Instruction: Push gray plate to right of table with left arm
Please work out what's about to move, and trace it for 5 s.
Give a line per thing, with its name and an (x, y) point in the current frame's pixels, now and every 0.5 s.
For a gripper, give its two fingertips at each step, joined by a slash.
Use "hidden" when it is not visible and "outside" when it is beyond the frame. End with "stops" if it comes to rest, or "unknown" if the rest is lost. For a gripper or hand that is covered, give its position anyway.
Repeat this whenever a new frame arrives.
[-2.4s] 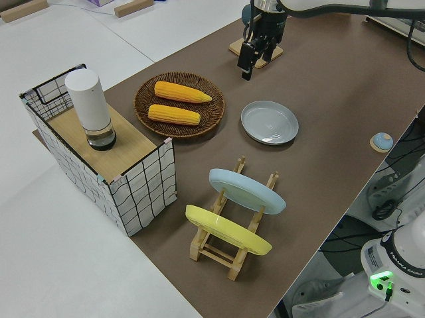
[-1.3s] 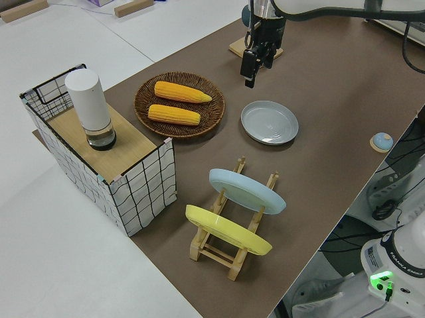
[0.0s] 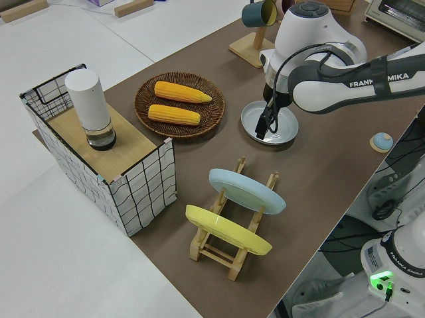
gray plate: (270, 123) (270, 123) (270, 123) (273, 125) (278, 127) (283, 120) (289, 112) (302, 100) (316, 87) (328, 76) (336, 66)
black robot gripper: (260, 138)/(272, 118) (259, 148)/(270, 127) (258, 158)/(269, 136) (261, 154)/(268, 140) (264, 148)/(267, 144) (273, 140)/(275, 137) (283, 132)/(285, 129) (298, 119)/(300, 116) (314, 106)/(316, 102) (329, 93)/(330, 90) (337, 83)/(339, 80)

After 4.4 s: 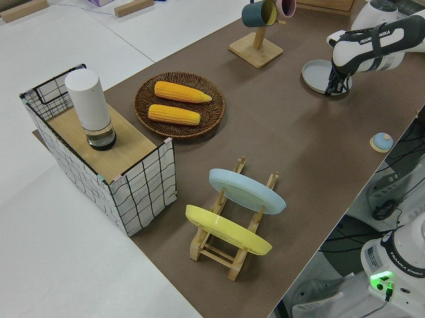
gray plate: (327, 77) (334, 68) (341, 60) (344, 59) (347, 57) stops
black robot gripper: (327, 95)/(329, 91) (336, 85)/(338, 82) (344, 77)/(346, 74) (346, 76)/(347, 72) (348, 74)/(349, 71) (348, 73)/(348, 66) (343, 71)/(339, 54) (327, 57)/(327, 41) (311, 47)/(315, 33) (295, 44)/(304, 29) (280, 43)/(294, 29)

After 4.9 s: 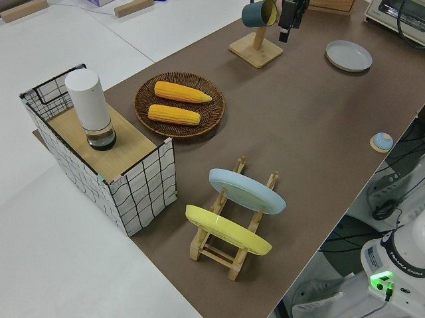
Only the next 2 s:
black robot gripper: (283, 42)/(296, 27) (274, 48)/(290, 33) (265, 54)/(285, 40) (257, 60)/(281, 46) (274, 61)/(297, 46)

